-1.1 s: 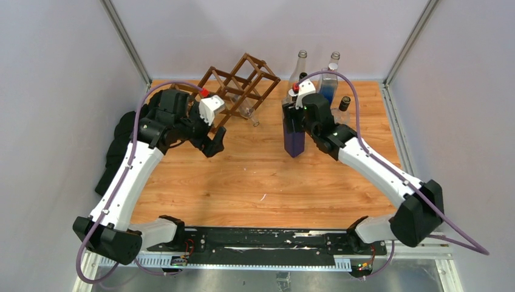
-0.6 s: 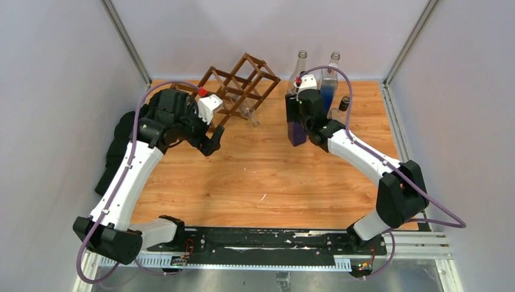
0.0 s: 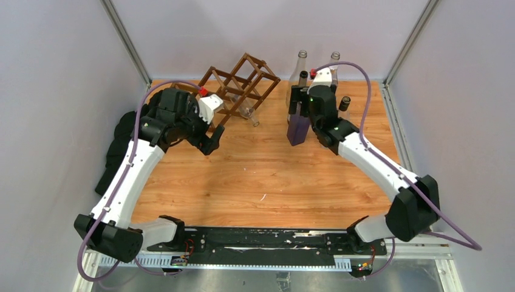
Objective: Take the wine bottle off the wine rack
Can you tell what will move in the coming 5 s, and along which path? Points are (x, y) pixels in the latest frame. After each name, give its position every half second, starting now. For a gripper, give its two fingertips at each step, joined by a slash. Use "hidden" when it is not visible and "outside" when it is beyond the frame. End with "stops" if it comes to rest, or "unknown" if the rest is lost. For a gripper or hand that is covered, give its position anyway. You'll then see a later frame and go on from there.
clear glass bottle: (242, 108) (242, 108) (242, 108) (242, 108) (242, 108) (247, 113) (255, 130) (251, 140) (236, 169) (236, 169) (243, 159)
robot's left gripper: (201, 129)/(219, 145) (196, 124)/(215, 139) (192, 123)/(211, 137) (194, 126)/(212, 142) (195, 139)/(211, 155) (195, 140)/(209, 158) (199, 136)/(210, 158) (215, 139)/(217, 165) (227, 149)/(221, 174) (223, 156)/(219, 173) (234, 153)/(235, 171)
robot's right gripper: (294, 98)/(318, 98) (287, 75)/(308, 74) (248, 111)/(264, 106) (244, 122)/(259, 117) (247, 123)/(254, 121) (254, 133)/(260, 131) (267, 158)/(273, 157) (266, 167)/(272, 165) (253, 185)/(258, 181) (246, 188)/(256, 178) (251, 175)/(265, 162)

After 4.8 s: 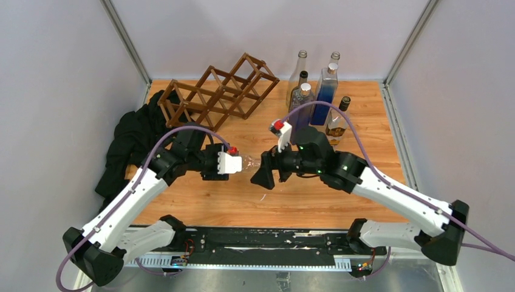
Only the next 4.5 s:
clear glass bottle: (240, 164) (248, 151) (260, 139) (270, 128) (270, 124) (270, 120) stops
robot's left gripper: (226, 155)/(226, 173) (241, 161)/(243, 177) (241, 161)/(244, 183) (207, 141)/(221, 156) (195, 139)/(214, 152) (191, 134)/(211, 146) (187, 128)/(208, 140) (191, 145)/(212, 154) (188, 140)/(210, 146) (183, 142)/(205, 145)
robot's right gripper: (251, 179)/(265, 167) (241, 166)/(253, 153) (238, 159)/(248, 149) (261, 127)/(277, 121) (260, 118)/(275, 114) (259, 115)/(280, 111) (274, 101)/(299, 97) (349, 140)/(375, 150) (362, 155)/(384, 169) (354, 153)/(377, 162)

